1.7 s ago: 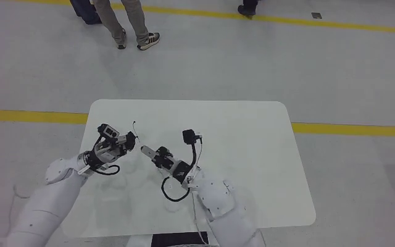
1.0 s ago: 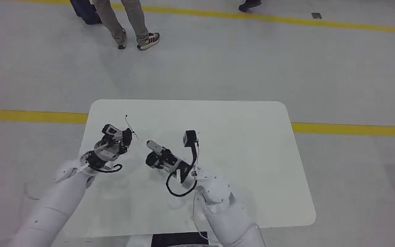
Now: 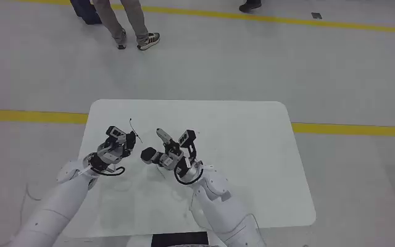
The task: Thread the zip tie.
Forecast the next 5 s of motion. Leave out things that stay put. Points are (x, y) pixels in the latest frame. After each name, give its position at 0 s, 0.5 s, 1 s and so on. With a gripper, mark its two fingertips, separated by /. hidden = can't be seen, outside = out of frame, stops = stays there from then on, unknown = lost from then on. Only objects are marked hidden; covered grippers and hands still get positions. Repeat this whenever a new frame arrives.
black zip tie: (135, 131) (135, 131) (135, 132) (135, 132) (135, 132) (135, 132) (136, 133) (137, 134) (138, 135) (140, 136) (142, 137)
right gripper: (157, 129)/(142, 153) (149, 133)/(140, 149) (144, 136)/(139, 145) (143, 137)/(140, 143) (141, 137)/(139, 143) (141, 137)/(139, 142) (143, 138)/(141, 141) (145, 138)/(144, 141) (148, 137)/(146, 141) (150, 137)/(149, 141) (152, 137)/(151, 141)

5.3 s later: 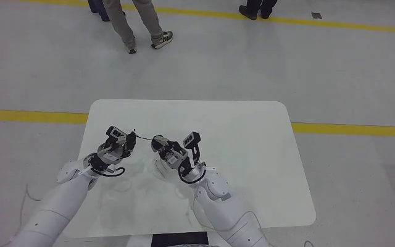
right gripper: (153, 137)/(152, 141) (156, 137)/(154, 141) (159, 137)/(157, 141) (160, 137)/(158, 141) (162, 137)/(160, 140) (169, 134)/(167, 138) (180, 131)/(177, 135) (190, 128)/(186, 134) (200, 125)/(193, 135) (210, 122)/(201, 136) (216, 120)/(214, 130)

